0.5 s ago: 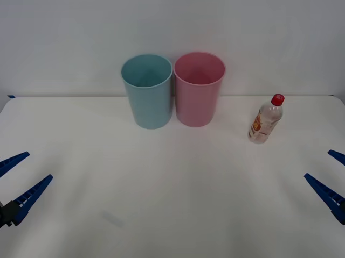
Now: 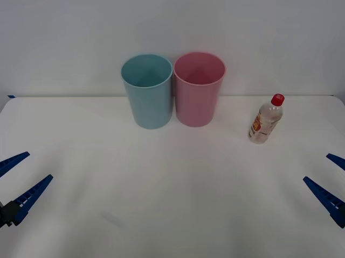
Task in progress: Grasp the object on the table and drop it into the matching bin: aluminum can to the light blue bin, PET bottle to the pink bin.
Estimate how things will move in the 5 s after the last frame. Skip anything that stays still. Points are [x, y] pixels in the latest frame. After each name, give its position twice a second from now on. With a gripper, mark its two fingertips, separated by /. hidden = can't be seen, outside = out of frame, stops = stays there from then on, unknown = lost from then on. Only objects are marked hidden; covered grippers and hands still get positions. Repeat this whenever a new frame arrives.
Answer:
clear PET bottle with red cap: [266, 120] [266, 120] [266, 120] [266, 120] [266, 120] [266, 120] [266, 120] [266, 118] [265, 117] [271, 114] [278, 104]
robot's right gripper: [309, 179]/[330, 158] [299, 173]/[324, 156] [286, 166]/[313, 151] [273, 155]/[300, 143] [263, 144]/[289, 134] [254, 132]/[279, 123] [248, 125]/[273, 117] [253, 122]/[266, 117] [256, 120]/[262, 118] [261, 117]/[267, 115] [266, 108]/[272, 106]

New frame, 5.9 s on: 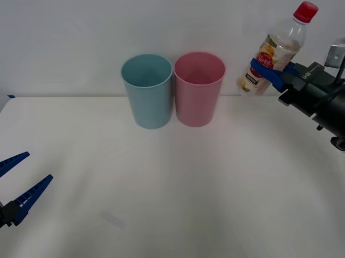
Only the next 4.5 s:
clear PET bottle with red cap: [274, 53] [238, 37] [215, 30] [209, 49] [204, 69] [198, 88] stops
robot's right gripper: [257, 60]/[263, 57] [225, 42]/[230, 40] [204, 33]/[209, 31] [196, 32]/[204, 30] [190, 39]/[214, 30] [208, 58]/[230, 46] [236, 84]/[260, 70] [268, 119]/[293, 97] [296, 149]/[321, 126] [312, 170]/[337, 147]

